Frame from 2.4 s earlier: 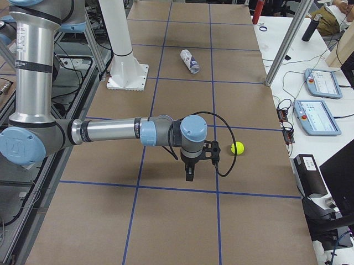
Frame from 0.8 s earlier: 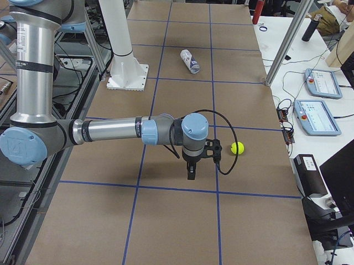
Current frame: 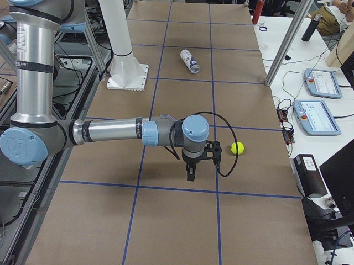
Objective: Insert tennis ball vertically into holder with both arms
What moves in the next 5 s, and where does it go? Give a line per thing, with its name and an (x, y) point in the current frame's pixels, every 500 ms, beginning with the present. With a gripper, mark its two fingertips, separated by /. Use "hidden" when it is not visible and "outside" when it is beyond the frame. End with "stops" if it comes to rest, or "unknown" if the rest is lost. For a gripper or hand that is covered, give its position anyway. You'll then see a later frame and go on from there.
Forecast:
robot's left gripper: outside/(208, 1) (211, 20)/(201, 24) (201, 40)/(191, 44) (198, 52)/(187, 55) (197, 58)/(187, 62) (199, 60)/(188, 64) (201, 61)/(190, 65) (201, 63)/(191, 67) (202, 63)/(191, 68) (201, 65)/(190, 69) (200, 66)/(189, 70)

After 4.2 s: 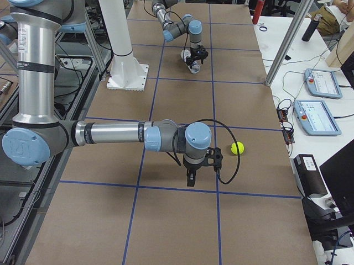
white tennis ball can: (190, 61) (190, 61) (190, 61) (190, 61) (190, 61) (197, 58) (205, 54) (213, 50) (220, 50) (223, 52) (219, 55)
robot's left gripper: (201, 64)/(191, 68) (200, 65)/(190, 69) (200, 66)/(189, 70) (200, 67)/(190, 70) (199, 67)/(190, 71) (202, 66)/(193, 69) (211, 55)/(202, 59) (224, 44)/(216, 49) (234, 36)/(227, 41) (229, 34)/(224, 38) (221, 40)/(215, 44)
robot's right gripper: (191, 163)/(190, 182) (191, 163)/(190, 182) (191, 163)/(190, 182) (191, 163)/(190, 182) (191, 163)/(190, 182) (191, 162)/(190, 182) (191, 162)/(190, 181) (193, 161)/(193, 180) (197, 158)/(197, 177) stops

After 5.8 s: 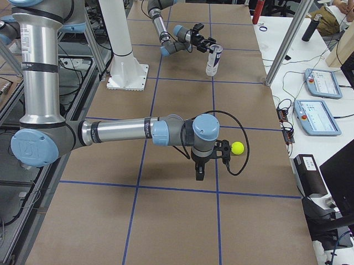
white tennis ball can: (213, 60) (212, 62) (210, 63) (210, 64) stops
robot's left gripper: (219, 46)/(213, 51) (217, 48)/(211, 53) (216, 50)/(210, 54) (215, 50)/(209, 55) (215, 49)/(208, 54) (215, 37)/(207, 42) (210, 30)/(202, 35) (203, 40)/(194, 44) (200, 50)/(193, 54) (202, 54)/(194, 59) (202, 54)/(194, 59)
robot's right gripper: (198, 157)/(199, 176) (199, 157)/(199, 176) (199, 157)/(199, 176) (199, 157)/(199, 176) (199, 156)/(200, 175) (199, 156)/(200, 176) (200, 155)/(201, 174) (201, 154)/(202, 173) (203, 151)/(204, 170) (205, 144)/(209, 161) (205, 128)/(207, 144)

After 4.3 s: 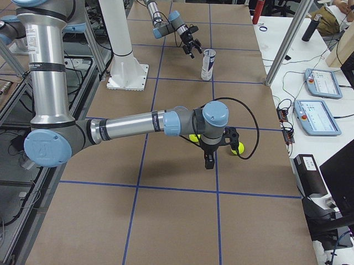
yellow tennis ball: (195, 136) (195, 136) (195, 136) (195, 136) (195, 136) (195, 136) (196, 134) (201, 126) (206, 117) (210, 109) (212, 103)
robot's left gripper: (201, 53)/(194, 58) (202, 54)/(194, 59) (202, 54)/(194, 59) (202, 55)/(194, 59) (202, 55)/(195, 60) (202, 55)/(195, 60) (202, 55)/(195, 60) (202, 56)/(195, 60) (202, 56)/(195, 61) (204, 61)/(197, 66) (206, 62)/(200, 68)
robot's right gripper: (205, 147)/(208, 166) (205, 136)/(209, 153) (201, 120)/(202, 135) (195, 122)/(196, 135) (193, 125)/(195, 138) (193, 128)/(196, 141) (194, 130)/(197, 142) (194, 131)/(197, 140) (203, 116)/(205, 126) (210, 103)/(212, 113) (213, 95)/(214, 104)

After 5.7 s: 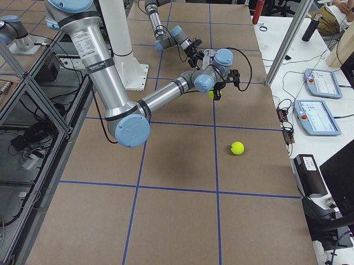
yellow tennis ball: (215, 94) (215, 85) (215, 75) (215, 65) (212, 53) (211, 50) (209, 47) (210, 46) (212, 46) stops
robot's left gripper: (206, 64)/(200, 70) (207, 66)/(201, 72) (209, 65)/(203, 71) (210, 67)/(204, 73) stops
robot's right gripper: (214, 89)/(215, 99) (213, 82)/(214, 91) (214, 73)/(213, 82) (214, 61)/(214, 71) (211, 49)/(210, 58) (208, 43)/(207, 53) (207, 40)/(206, 50) (209, 42)/(208, 51) (210, 42)/(209, 52) (213, 41)/(211, 51) (216, 43)/(215, 52)

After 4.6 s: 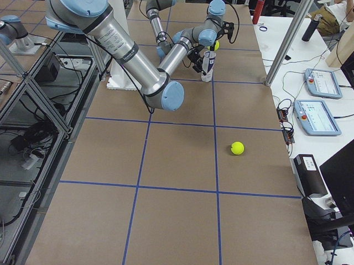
yellow tennis ball: (213, 45) (214, 46) (214, 47) (214, 49) (212, 52) (210, 66) (209, 75) stops
robot's right gripper: (213, 41)/(212, 50) (216, 43)/(215, 52) (216, 43)/(215, 52) (213, 43)/(212, 52) (213, 43)/(211, 52) (213, 41)/(211, 53) (218, 41)/(216, 53) (235, 56)/(234, 70) (249, 91)/(253, 105) (250, 124)/(257, 137) (243, 133)/(250, 146)

